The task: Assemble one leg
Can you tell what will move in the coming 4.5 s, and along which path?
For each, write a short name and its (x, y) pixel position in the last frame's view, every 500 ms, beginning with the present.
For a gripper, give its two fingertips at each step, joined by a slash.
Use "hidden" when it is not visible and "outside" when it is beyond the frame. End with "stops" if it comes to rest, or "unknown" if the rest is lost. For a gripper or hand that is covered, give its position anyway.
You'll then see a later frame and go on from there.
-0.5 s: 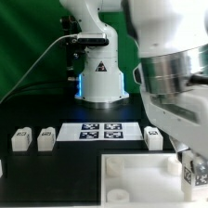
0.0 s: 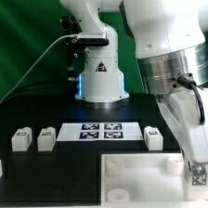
gripper: (190, 161)/(198, 172) (179, 160)/outside (172, 168)/outside (184, 168)/outside (186, 162)/(205, 168) (190, 162)/(194, 172) (193, 161)/(191, 172) (195, 156)/(191, 177) (201, 147)/(198, 169) (200, 148)/(198, 170)

